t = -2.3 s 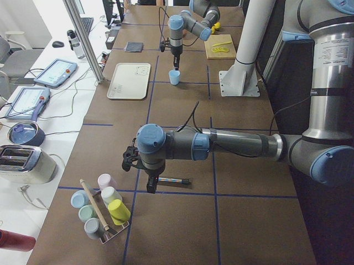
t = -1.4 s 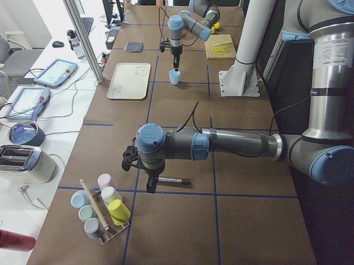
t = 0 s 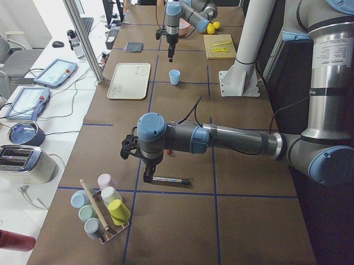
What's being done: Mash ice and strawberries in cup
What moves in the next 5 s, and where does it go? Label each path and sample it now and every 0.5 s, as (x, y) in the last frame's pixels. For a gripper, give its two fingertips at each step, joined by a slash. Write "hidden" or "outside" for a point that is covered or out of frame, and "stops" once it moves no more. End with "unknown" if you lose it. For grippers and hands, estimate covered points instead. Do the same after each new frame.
red strawberry: (169, 152) (169, 152) (169, 152) hidden hidden hidden hidden hidden hidden hidden (167, 84)
robot's left gripper: (150, 174)/(156, 155) (160, 153)/(164, 136) (166, 152)/(168, 137) (167, 155)/(168, 141) (168, 156)/(169, 142) (169, 157)/(169, 144) (169, 157)/(169, 146) (169, 154)/(169, 149) (167, 144)/(167, 139) (161, 112)/(161, 107) (167, 80)/(166, 77)
robot's right gripper: (170, 60)/(171, 53) (166, 42)/(166, 36) (164, 22)/(163, 17) (168, 9)/(166, 4) (171, 8)/(169, 3) (171, 8)/(169, 3) (171, 8)/(169, 3) (171, 8)/(169, 3) (171, 7)/(170, 3) (172, 6)/(171, 1) (175, 2)/outside

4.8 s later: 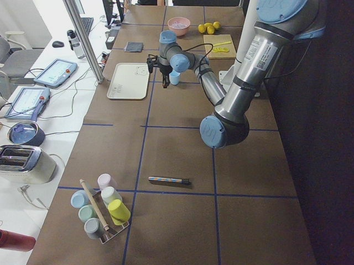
red strawberry: (165, 86) (168, 81) (171, 76) (174, 71) hidden hidden hidden hidden hidden hidden hidden
robot's left gripper: (165, 89)/(164, 85) (168, 74)/(167, 70) (170, 73)/(169, 70) (174, 72)/(173, 69) (175, 72)/(174, 69) (175, 74)/(172, 68) (175, 74)/(172, 64) (167, 78)/(164, 68) (158, 99)/(158, 87) (150, 130)/(154, 117) (151, 160)/(155, 146)

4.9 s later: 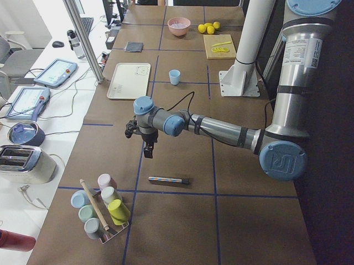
steel muddler with black tip: (169, 181) (169, 181) (169, 181) (169, 181) (169, 181) (169, 181) (169, 181) (167, 174) (157, 143) (148, 113) (145, 88)
robot's left gripper: (151, 157)/(155, 143) (149, 173)/(153, 158) (152, 183)/(156, 167) (155, 188)/(157, 172) (159, 189)/(160, 174) (159, 188)/(161, 173) (159, 186)/(161, 176) (158, 178)/(158, 173) (144, 150)/(146, 146) (130, 111)/(133, 108) (136, 82)/(139, 79)

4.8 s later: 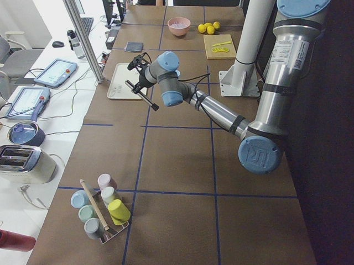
steel muddler with black tip: (142, 96) (148, 78) (161, 63) (172, 51) (174, 53) (172, 54) (171, 55) (169, 56) (169, 59) (169, 62) (169, 63)
robot's left gripper: (132, 94)/(135, 91) (143, 67)/(145, 64) (155, 48)/(157, 45) (168, 48)/(171, 45) (169, 49)/(171, 45) (167, 50)/(169, 47) (165, 50)/(168, 47) (165, 52)/(167, 49) (164, 54)/(166, 51) (164, 56)/(166, 53) (164, 59)/(166, 56)

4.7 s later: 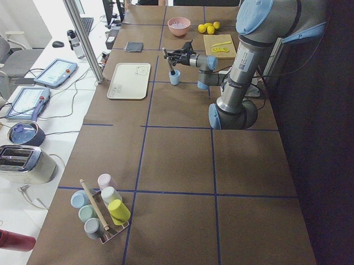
steel muddler with black tip: (169, 62) (169, 64) (170, 65) (170, 66) (170, 66) (170, 66) (169, 58) (165, 59) (158, 71) (150, 83) (151, 106)
robot's left gripper: (164, 57)/(166, 54) (164, 59)/(166, 56) (165, 60)/(167, 58) (165, 61)/(167, 58) (165, 61)/(167, 58) (165, 60)/(167, 57) (164, 51)/(166, 48) (158, 43)/(161, 40) (145, 52)/(148, 49) (137, 77)/(139, 73) (141, 108)/(141, 103)

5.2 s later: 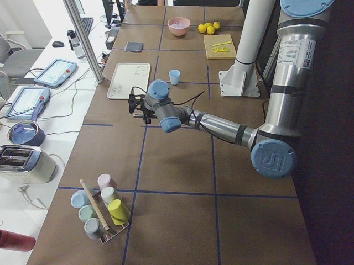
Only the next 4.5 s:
steel muddler with black tip: (153, 117) (160, 135) (168, 152) (171, 166) (170, 175) (170, 179) stops
robot's left gripper: (144, 118)/(144, 113) (155, 143)/(155, 138) (161, 160)/(162, 155) (162, 175)/(163, 170) (160, 180)/(161, 176) (160, 183)/(162, 173) (159, 180)/(162, 166) (155, 181)/(162, 165) (158, 195)/(163, 175) (159, 200)/(162, 179)

